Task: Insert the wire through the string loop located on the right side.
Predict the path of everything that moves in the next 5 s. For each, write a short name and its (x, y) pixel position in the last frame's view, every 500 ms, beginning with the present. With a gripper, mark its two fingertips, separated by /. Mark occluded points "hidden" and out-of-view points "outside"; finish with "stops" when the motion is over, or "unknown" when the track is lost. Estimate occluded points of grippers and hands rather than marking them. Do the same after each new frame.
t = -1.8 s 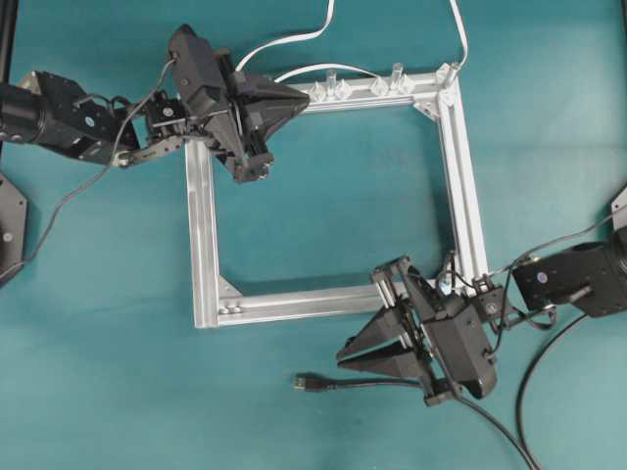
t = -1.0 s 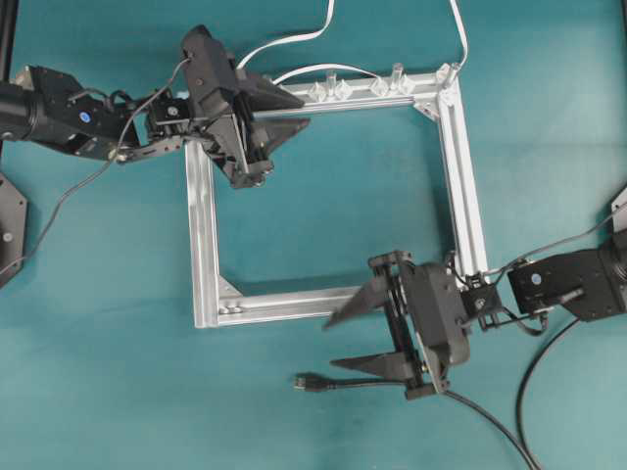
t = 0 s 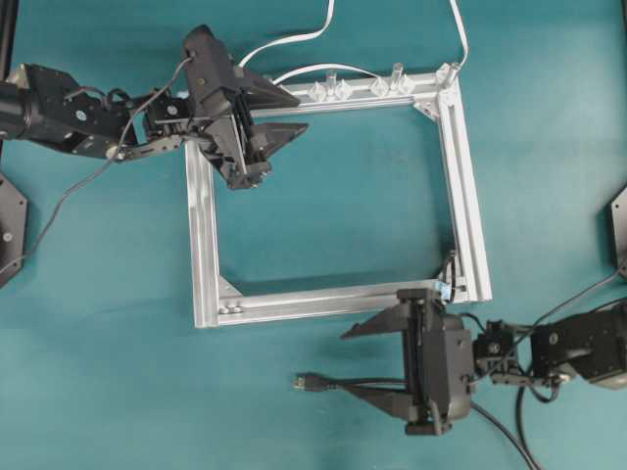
black USB cable: (472, 405) (472, 405) (472, 405) (472, 405) (472, 406) (472, 406) (475, 403) (480, 397) (496, 387) (542, 375) (543, 360)
robot's left gripper: (295, 96)/(309, 135) (287, 96)/(301, 135) (287, 96)/(301, 135) (286, 97)/(300, 136) (286, 99)/(300, 137) (289, 107)/(302, 147) (290, 112)/(302, 152) (290, 114)/(303, 153) (290, 114)/(303, 153) (282, 123)/(294, 162) (280, 125)/(292, 163)
robot's right gripper: (345, 396)/(344, 333) (332, 407)/(333, 345) (329, 411)/(330, 350) (331, 415)/(331, 359) (332, 399)/(332, 383) (334, 397)/(333, 389) (338, 398)/(337, 390) (336, 393)/(335, 384) (348, 389)/(347, 380) (417, 380)/(415, 371) (477, 343)/(475, 335)

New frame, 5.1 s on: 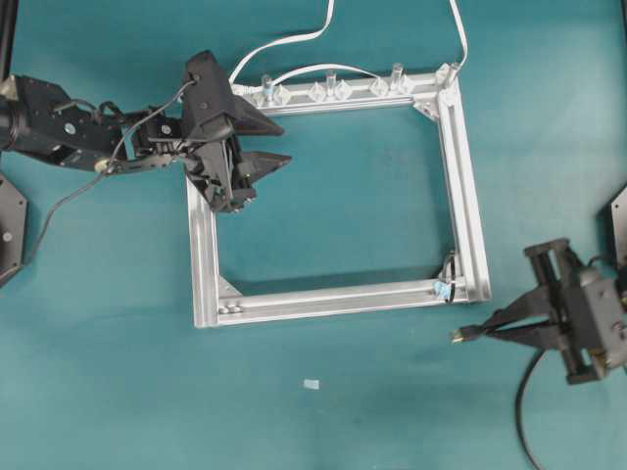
black USB cable: (539, 356) (542, 353) (545, 349) (549, 344) (557, 337) (560, 333) (560, 333) (560, 333) (563, 333) stops
robot's left gripper: (279, 126)/(291, 164) (275, 130)/(286, 168) (275, 130)/(286, 168) (275, 131)/(286, 168) (275, 131)/(286, 169) (277, 137)/(287, 176) (277, 138)/(288, 176) (277, 138)/(288, 176) (279, 137)/(290, 175) (288, 148)/(297, 188) (309, 165)/(315, 206)
robot's right gripper: (490, 336)/(487, 328) (512, 321)/(510, 313) (513, 321)/(511, 312) (513, 314)/(510, 306) (508, 287)/(507, 279) (509, 279)/(508, 271) (509, 279)/(508, 271) (508, 280)/(507, 272) (490, 291)/(489, 282) (464, 283)/(463, 275) (453, 283)/(452, 275)

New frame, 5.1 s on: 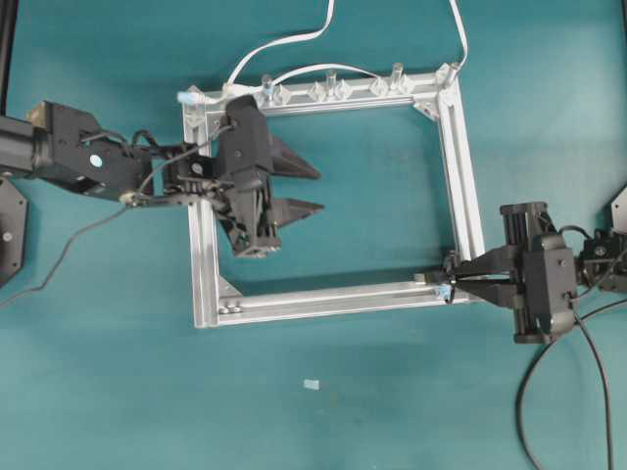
black USB cable: (566, 331) (566, 331) (566, 331) (566, 331) (566, 331) (566, 331) (566, 331) (566, 331) (566, 331) (563, 333) (536, 336)
robot's left gripper: (316, 172)/(322, 213) (334, 216)/(335, 259) (345, 235)/(345, 279) (401, 255)/(404, 298) (444, 261)/(448, 313) (443, 274)/(445, 301) (442, 274)/(445, 301) (442, 274)/(445, 301) (440, 276)/(442, 298) (432, 280)/(434, 301) (391, 279)/(392, 301)
robot's right gripper: (453, 283)/(452, 275) (453, 282)/(452, 274) (453, 282)/(452, 274) (452, 282)/(452, 274) (452, 282)/(452, 274) (452, 283)/(452, 274) (453, 283)/(452, 275) (455, 304)/(452, 256) (469, 305)/(464, 246) (481, 299)/(476, 240) (481, 299)/(476, 240)

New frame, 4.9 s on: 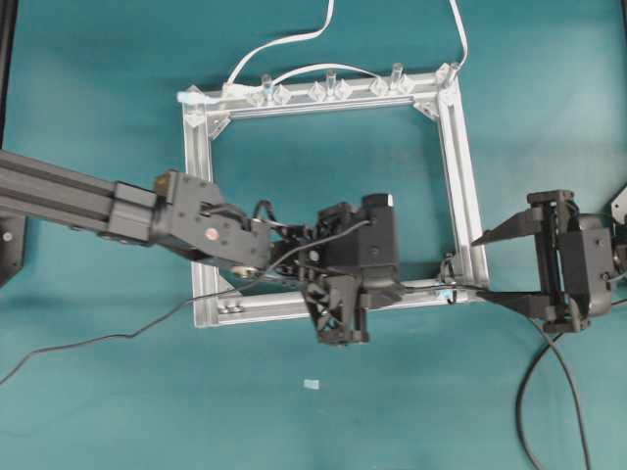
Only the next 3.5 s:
black USB cable: (544, 335) (510, 339) (484, 331) (465, 317) (451, 306) (442, 298) (439, 294) (437, 290)
robot's left gripper: (401, 281)/(402, 302) (346, 276)/(346, 298) (303, 282)/(303, 304) (252, 295)/(253, 316) (200, 293)/(201, 314) (179, 295)/(180, 316) (166, 295)/(169, 315) (160, 287)/(164, 322)

